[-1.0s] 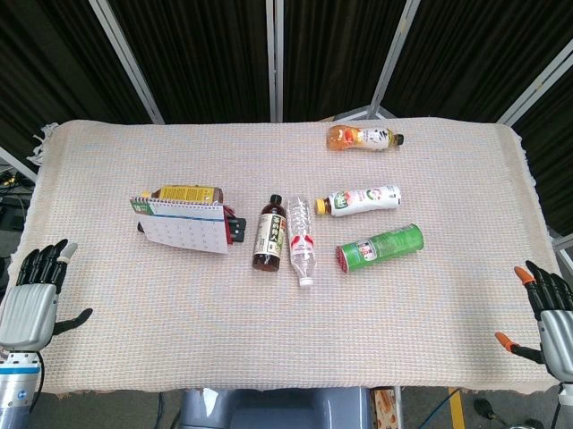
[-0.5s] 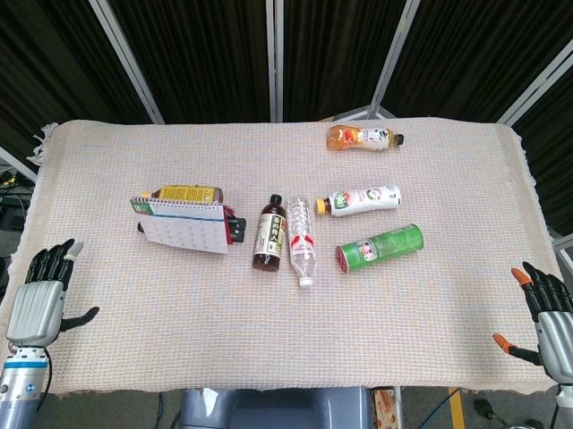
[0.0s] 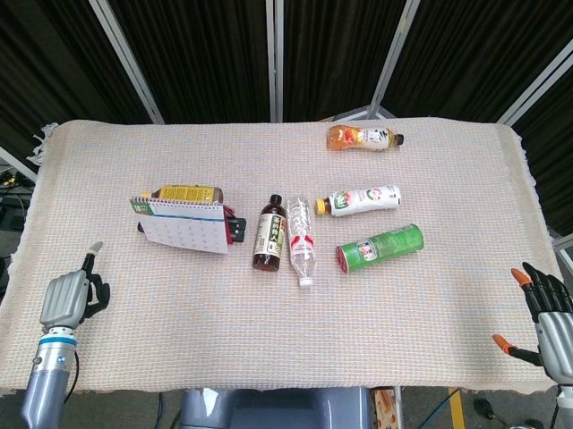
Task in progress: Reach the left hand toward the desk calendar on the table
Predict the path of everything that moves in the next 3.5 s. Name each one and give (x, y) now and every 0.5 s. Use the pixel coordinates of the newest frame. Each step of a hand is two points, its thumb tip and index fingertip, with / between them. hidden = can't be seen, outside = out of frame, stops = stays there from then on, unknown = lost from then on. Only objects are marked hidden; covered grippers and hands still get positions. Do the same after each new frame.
left robot hand: (97, 278)/(101, 242) (129, 273)/(134, 243) (147, 263)/(152, 233) (157, 251)/(164, 225) (164, 235)/(171, 215) (162, 226)/(167, 199) (157, 236)/(156, 187) (134, 257)/(128, 198)

